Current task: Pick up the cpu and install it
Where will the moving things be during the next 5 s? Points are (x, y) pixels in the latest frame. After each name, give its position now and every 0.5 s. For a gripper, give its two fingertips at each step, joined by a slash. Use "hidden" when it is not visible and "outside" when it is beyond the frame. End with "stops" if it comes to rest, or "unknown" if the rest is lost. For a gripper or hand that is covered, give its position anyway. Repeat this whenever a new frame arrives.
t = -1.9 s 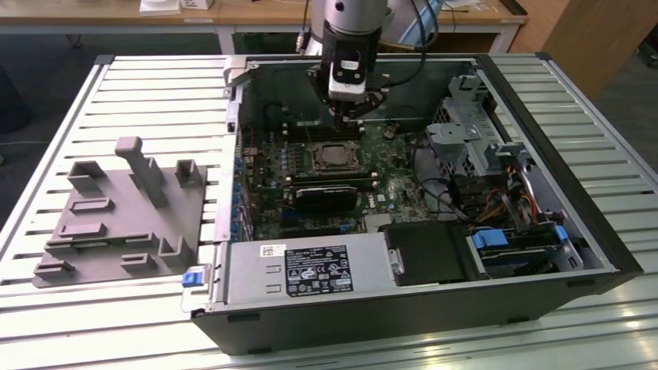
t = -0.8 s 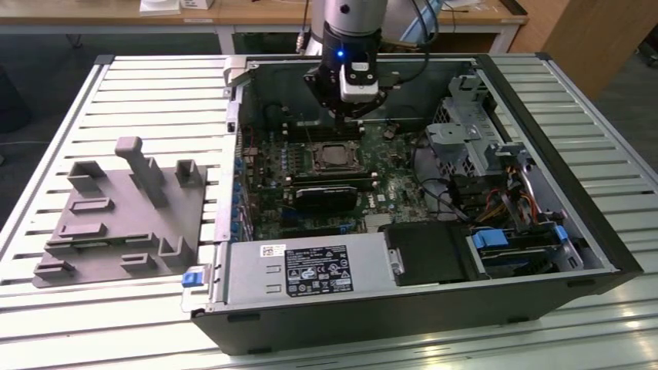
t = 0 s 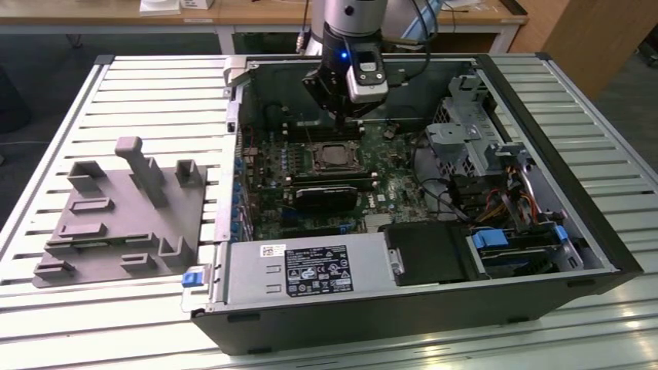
gripper: (339, 135)/(339, 135) (339, 135)/(339, 135) (339, 135)/(339, 135) (340, 136)/(339, 136) (340, 136)/(339, 136) (340, 136)/(339, 136) (339, 136)/(339, 136) (332, 137)/(332, 137) (328, 134)/(328, 134) stops

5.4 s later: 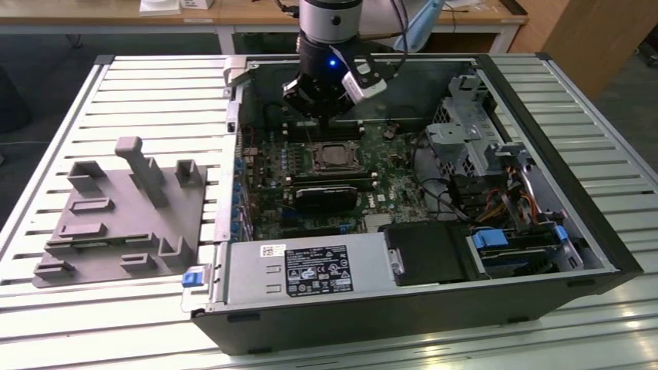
gripper: (321, 136)/(321, 136) (319, 136)/(318, 137) (314, 137)/(314, 137) (309, 137)/(308, 137) (305, 137)/(304, 137) (301, 136)/(300, 137) (297, 135)/(296, 135) (296, 131)/(295, 131) (296, 128)/(296, 128) (300, 127)/(300, 127) (306, 127)/(306, 127)

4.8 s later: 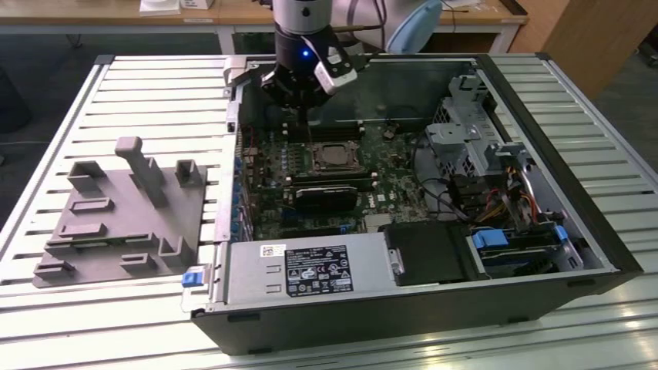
thin metal CPU socket lever: (311, 134) (314, 133) (323, 134) (329, 135) stops
gripper: (304, 127)/(303, 127) (310, 127)/(310, 127) (314, 127)/(313, 127) (315, 127)/(314, 127) (315, 126)/(315, 126) (317, 127)/(317, 127) (322, 130)/(322, 130) (324, 132)/(324, 132) (325, 133)/(325, 133) (328, 133)/(327, 133) (331, 134)/(330, 134)

